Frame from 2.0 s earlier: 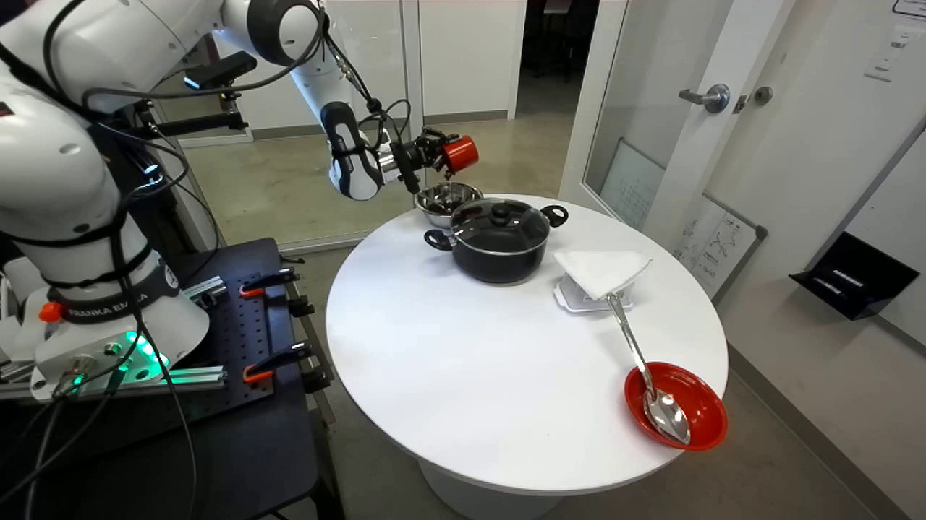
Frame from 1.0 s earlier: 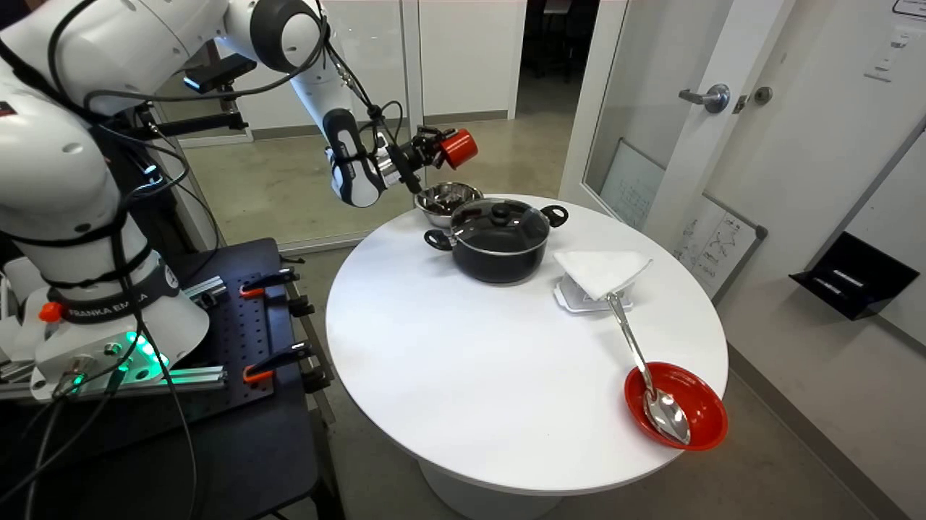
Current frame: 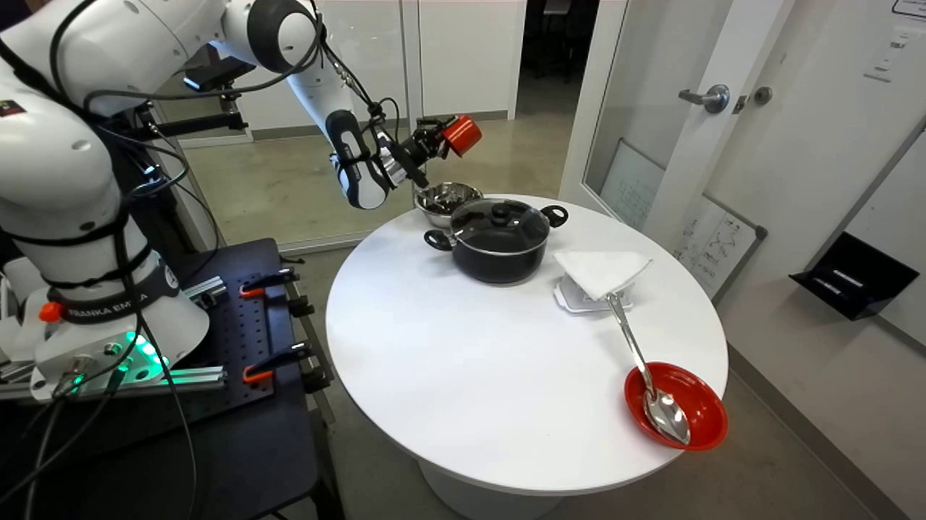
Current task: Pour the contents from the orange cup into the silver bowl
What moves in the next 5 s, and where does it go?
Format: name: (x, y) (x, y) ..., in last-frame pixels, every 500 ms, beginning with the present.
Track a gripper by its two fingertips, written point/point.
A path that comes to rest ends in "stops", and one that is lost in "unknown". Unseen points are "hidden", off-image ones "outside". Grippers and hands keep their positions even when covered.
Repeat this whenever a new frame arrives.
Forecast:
orange cup: (462, 134) (463, 131) (461, 131) (466, 127) (471, 121) (476, 117) (477, 120) (476, 141) (462, 157) (443, 161) (432, 150)
gripper: (456, 115)/(457, 117) (457, 111)/(459, 113) (456, 112)/(457, 114) (460, 108)/(461, 110) (467, 104)/(469, 106) (477, 98)/(477, 101) (484, 102)/(484, 104) (491, 132)/(489, 134) (482, 161)/(480, 161) (458, 160)/(456, 160) (449, 161)/(447, 161)

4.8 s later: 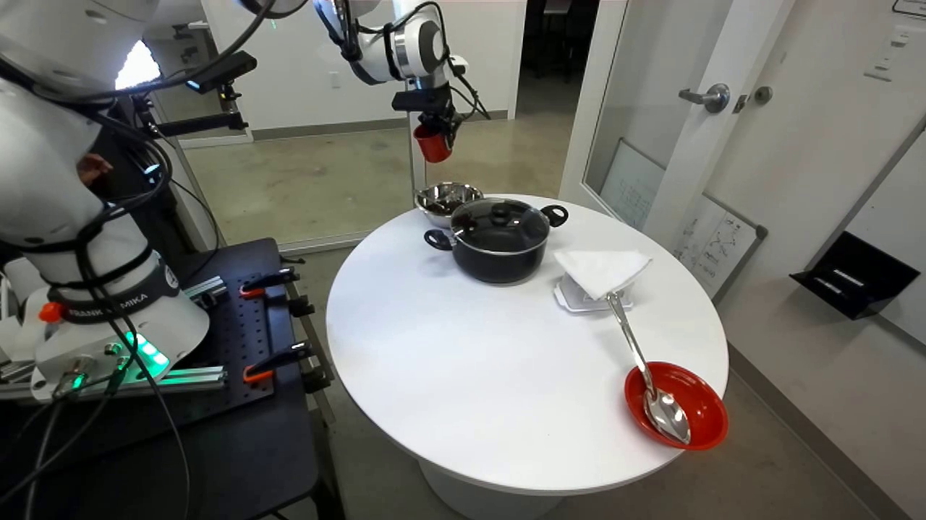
orange cup: (433, 143) (432, 161) (431, 179) (426, 192) (414, 213) (398, 227) stops
gripper: (450, 148)/(448, 148) (453, 182)/(451, 181) (449, 186)/(446, 185) (444, 198)/(442, 197) (433, 220)/(431, 220) (414, 239)/(412, 238) (408, 248)/(406, 247) (411, 244)/(409, 243) (403, 246)/(402, 244) stops

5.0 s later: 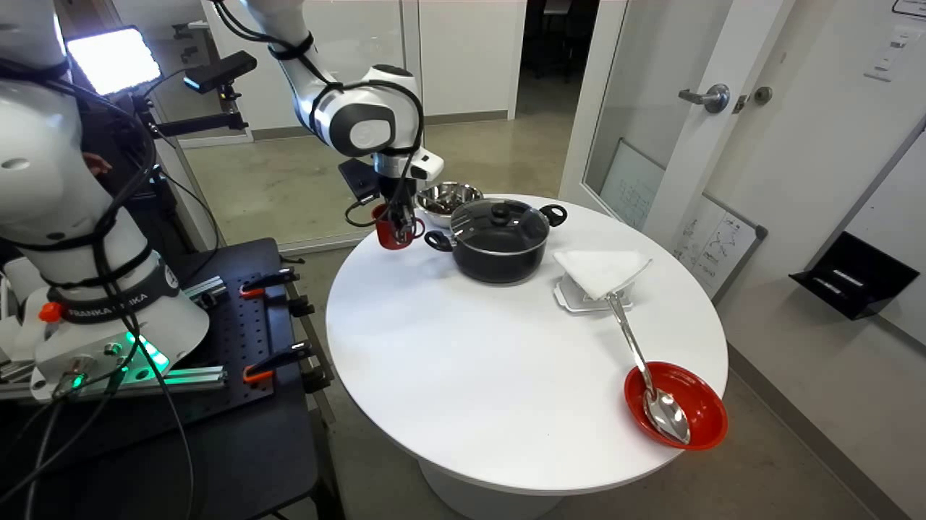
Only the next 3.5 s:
orange cup: (394, 227) (399, 239) (404, 251) (417, 270) (444, 290) (455, 302) stops
gripper: (402, 242)/(401, 240) (406, 248)/(405, 247) (408, 267)/(408, 265) (419, 289)/(419, 287) (441, 306)/(442, 304) (450, 323)/(452, 316) (440, 318)/(448, 294) (399, 300)/(411, 267)

